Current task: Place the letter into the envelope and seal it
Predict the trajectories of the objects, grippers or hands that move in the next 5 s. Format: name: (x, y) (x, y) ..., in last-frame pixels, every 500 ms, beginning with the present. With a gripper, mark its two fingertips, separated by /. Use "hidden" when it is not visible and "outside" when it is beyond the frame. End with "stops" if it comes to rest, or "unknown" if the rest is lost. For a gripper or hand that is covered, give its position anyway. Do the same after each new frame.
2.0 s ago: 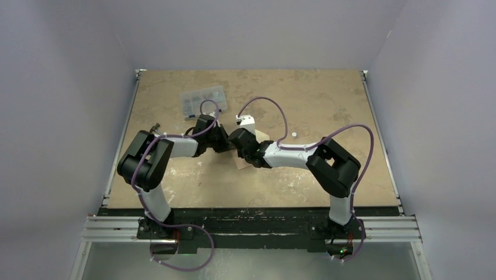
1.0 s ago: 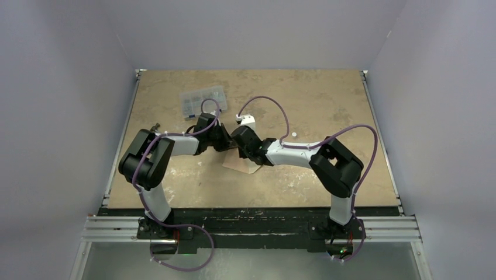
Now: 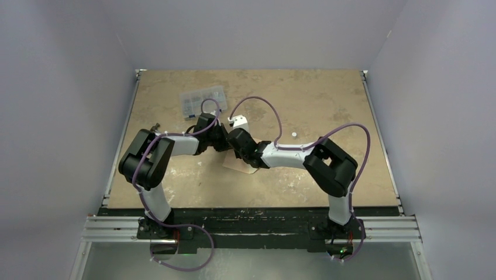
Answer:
green and white glue stick: hidden hidden hidden hidden (246, 139) (241, 143) (263, 142) (287, 144) (288, 145) (287, 143) (286, 138)
robot's left gripper: (235, 145)/(236, 145) (235, 145)/(236, 145) (235, 145)/(236, 145) (236, 143)/(237, 143) (219, 122)/(237, 118) (196, 117)/(215, 115) (209, 114)/(226, 122) (215, 123)/(229, 125) stops
robot's right gripper: (237, 149)/(241, 147) (237, 152)/(241, 151) (241, 146)/(244, 145) (244, 133)/(248, 132) (244, 137)/(247, 136) (238, 140)/(240, 140) (239, 136)/(241, 136) (284, 142)/(286, 144) stops

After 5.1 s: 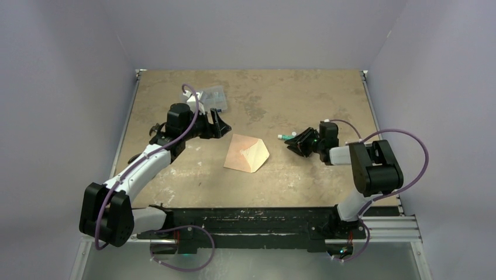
peach paper envelope: (246, 153) (246, 153) (246, 153) (246, 153) (246, 153) (248, 152) (252, 150) (257, 151) stops
green and white glue stick: (286, 137) (285, 138) (285, 139) (284, 137) (284, 135) (284, 135) (283, 138) hidden hidden (279, 150) (278, 151)
robot's left gripper: (216, 127)/(230, 127) (233, 143)/(239, 143) (231, 148)/(235, 147) (230, 148)/(235, 147) (230, 148)/(235, 148) (230, 156)/(232, 156) (242, 159)/(243, 159) (251, 162)/(252, 162) stops
robot's right gripper: (286, 141)/(288, 145) (284, 144)/(285, 145) (280, 146)/(282, 148) (279, 138)/(281, 140) (280, 133)/(281, 135) (275, 146)/(275, 146) (266, 154)/(267, 154) (263, 154)/(263, 154) (270, 137)/(270, 137) (269, 133)/(270, 134) (261, 135)/(262, 135)

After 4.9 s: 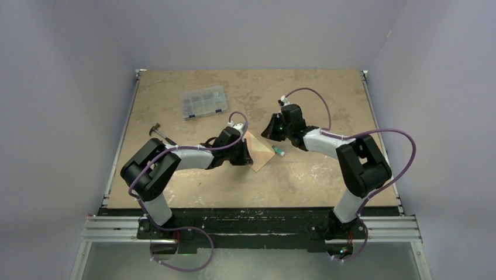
robot's left gripper: (251, 161)/(252, 161) (251, 161)/(252, 161) (251, 161)/(252, 161) (250, 138)/(251, 138) (247, 141)/(248, 141) stops
robot's right gripper: (262, 134)/(262, 134) (258, 145)/(258, 145) (255, 147)/(255, 147) (255, 146)/(256, 146) (255, 146)/(255, 146) (252, 148)/(255, 147) (247, 147)/(250, 146) (246, 147)/(247, 147) (249, 152)/(251, 151) (245, 148)/(246, 147) (249, 151)/(250, 151)

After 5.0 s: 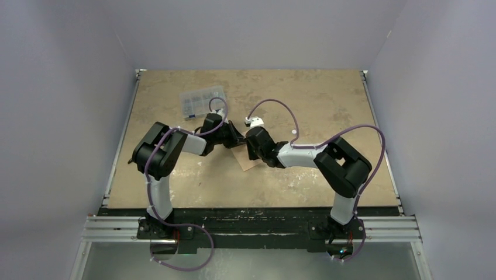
green and white glue stick: hidden hidden (276, 152) (276, 152) (276, 152) (276, 152) hidden (261, 131) (244, 121) (243, 121) (243, 117)
robot's left gripper: (246, 142)/(247, 142) (247, 141)/(247, 141) (245, 132)/(248, 130) (208, 123)/(227, 118) (200, 128)/(220, 123) (199, 128)/(219, 123) (199, 128)/(219, 124) (223, 120)/(238, 121) (238, 116)/(243, 120) (244, 120)/(245, 121) (244, 115)/(244, 116)
robot's right gripper: (249, 152)/(250, 152) (256, 157)/(256, 157) (263, 133)/(269, 133) (283, 130)/(300, 131) (274, 139)/(288, 137) (267, 153)/(278, 147) (275, 154)/(278, 152) (260, 133)/(263, 132) (242, 126)/(243, 125) (241, 128)/(242, 127) (244, 139)/(248, 131)

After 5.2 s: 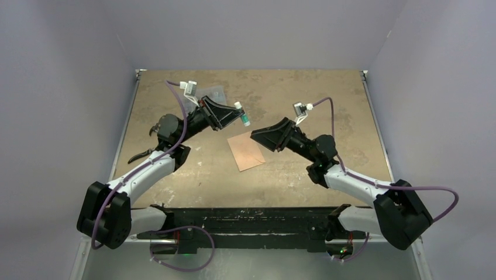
green and white glue stick: (243, 114) (242, 112) (240, 108) (237, 102) (238, 99) (243, 99) (245, 99) (246, 100) (245, 100) (242, 98) (238, 96)
robot's left gripper: (242, 109)/(243, 110) (242, 107)/(242, 108) (240, 104)/(240, 104) (234, 99)/(236, 98) (235, 95)/(238, 94) (240, 97)/(243, 98) (244, 95)/(246, 95) (245, 94)/(245, 94) (245, 95)/(246, 95) (244, 96)/(245, 96) (235, 93)/(237, 92)
robot's right gripper: (251, 134)/(252, 131) (249, 121)/(247, 122) (244, 117)/(244, 117) (239, 109)/(242, 108) (242, 105)/(244, 104) (247, 107)/(259, 106) (254, 118)/(251, 116) (252, 112)/(249, 111) (248, 111)/(246, 111) (247, 110)/(246, 110) (242, 103)/(242, 102)

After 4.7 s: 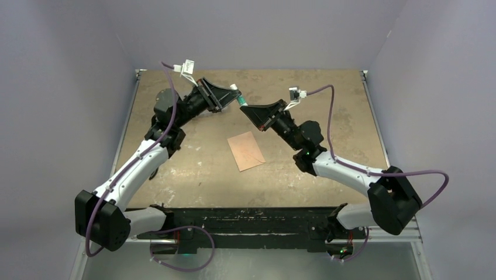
green and white glue stick: (239, 96) (237, 97) (240, 106) (243, 113) (241, 106) (240, 103) (239, 99) (237, 95) (239, 101) (242, 95) (242, 94)
robot's left gripper: (238, 93)/(240, 92) (235, 95)/(238, 93) (239, 101)/(241, 103) (243, 108)/(243, 112) (240, 100)/(240, 102) (239, 97)/(239, 99) (238, 94)/(238, 96) (236, 93)/(237, 92) (237, 99)/(239, 98) (241, 90)/(242, 91) (240, 89)/(240, 90)
robot's right gripper: (243, 105)/(243, 105) (244, 103)/(244, 103) (255, 92)/(268, 83) (257, 116)/(261, 112) (256, 116)/(252, 113) (250, 108)/(247, 106) (246, 109)/(246, 108) (243, 102)/(245, 100) (243, 97)/(260, 88) (254, 105)/(257, 108) (255, 104)/(252, 105)

